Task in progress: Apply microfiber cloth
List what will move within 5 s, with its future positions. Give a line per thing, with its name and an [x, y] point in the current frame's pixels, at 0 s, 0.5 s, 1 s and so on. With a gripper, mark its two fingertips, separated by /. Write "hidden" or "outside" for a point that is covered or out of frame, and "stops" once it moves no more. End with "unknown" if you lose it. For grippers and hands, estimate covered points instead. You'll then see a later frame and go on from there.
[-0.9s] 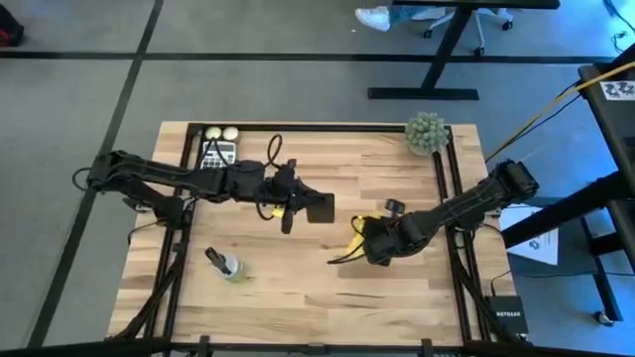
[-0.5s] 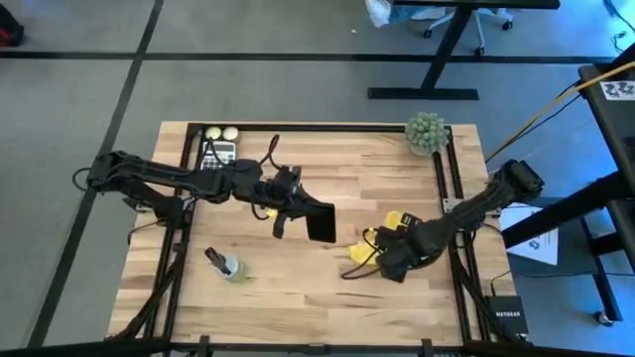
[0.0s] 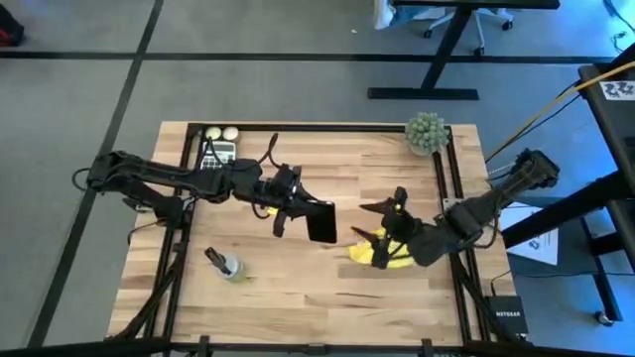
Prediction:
black smartphone: [320, 222] [320, 222] [331, 214] [352, 207] [368, 201] stops
left gripper: [324, 212]/[327, 207] [324, 212]/[327, 207] [329, 213]/[331, 208] [321, 203]/[321, 197] [314, 195]/[314, 188] [314, 195]/[314, 188] [315, 194]/[315, 187] [315, 194]/[315, 187] [305, 187]/[305, 184] [266, 179]/[266, 178] [253, 191]/[253, 189]
right gripper: [359, 206]/[350, 227] [322, 218]/[319, 239] [330, 214]/[329, 218] [349, 206]/[348, 212] [364, 200]/[364, 206] [367, 197]/[367, 203] [369, 193]/[369, 205] [369, 188]/[370, 206] [364, 198]/[364, 208] [366, 190]/[366, 193] [371, 194]/[371, 196]

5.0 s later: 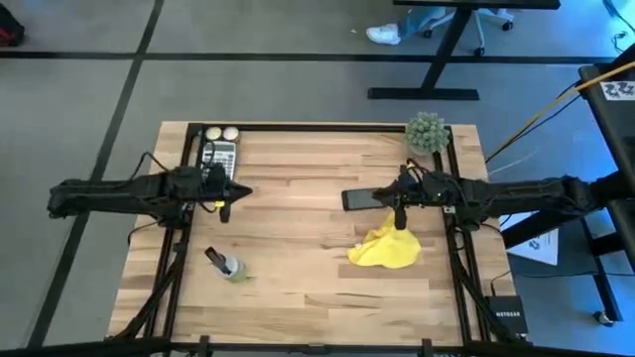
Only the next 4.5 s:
right gripper: [371, 194]/[371, 196] [387, 191]/[387, 194] [389, 196]/[389, 199] stops

